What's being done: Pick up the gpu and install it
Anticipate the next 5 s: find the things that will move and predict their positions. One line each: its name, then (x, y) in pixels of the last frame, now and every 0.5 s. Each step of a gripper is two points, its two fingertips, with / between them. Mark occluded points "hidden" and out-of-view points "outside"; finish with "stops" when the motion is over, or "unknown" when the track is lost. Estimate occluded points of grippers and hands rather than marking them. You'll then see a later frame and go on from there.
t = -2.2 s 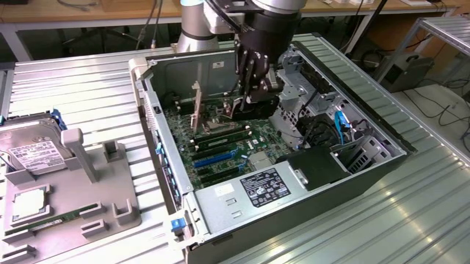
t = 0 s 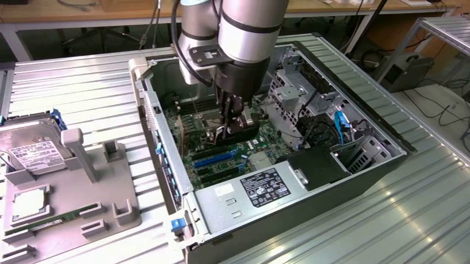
graphics card: (221, 134) (221, 136) (220, 137) (220, 139) (219, 140) (218, 141) (217, 142) (216, 142) stops
robot gripper: (223, 136)/(223, 131) (223, 138)/(223, 132) (222, 139)/(222, 134) (222, 141)/(222, 135) (221, 142)/(221, 136) (221, 143)/(221, 137) (220, 143)/(220, 137) (219, 144)/(219, 138) stops

